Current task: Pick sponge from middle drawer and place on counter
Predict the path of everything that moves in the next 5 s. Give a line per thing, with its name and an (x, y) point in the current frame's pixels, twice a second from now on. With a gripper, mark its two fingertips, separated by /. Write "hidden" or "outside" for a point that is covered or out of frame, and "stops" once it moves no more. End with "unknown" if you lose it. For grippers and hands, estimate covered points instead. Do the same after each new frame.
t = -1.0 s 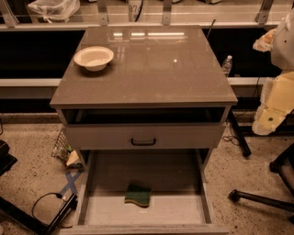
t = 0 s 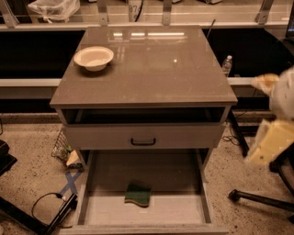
robot gripper: (250, 163)/(252, 82) (232, 184)/(241, 114) (223, 183)/(238, 117) (212, 179)/(231, 117) (184, 177)/(208, 123) (170, 186)/(195, 141) (171, 201)/(195, 157) (168, 208)/(191, 164) (157, 208)/(176, 164) (147, 213)/(164, 170) (141, 214)/(155, 174)

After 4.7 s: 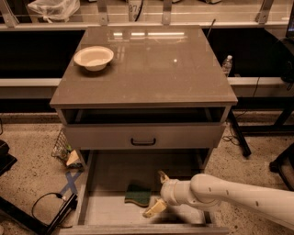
green and yellow sponge: (138, 195) (138, 195) (138, 195) (142, 191) (147, 187) (155, 177) (170, 153) (185, 131) (186, 106) (177, 76) (157, 63)
robot gripper: (144, 215)/(160, 172) (139, 214)/(152, 175) (134, 213)/(144, 178) (139, 206)/(148, 178) (144, 199)/(152, 177) (153, 186)/(160, 169) (169, 162)/(176, 144) (184, 140)/(191, 122) (186, 115)/(194, 99) (176, 85)/(186, 72) (155, 71)/(166, 60)

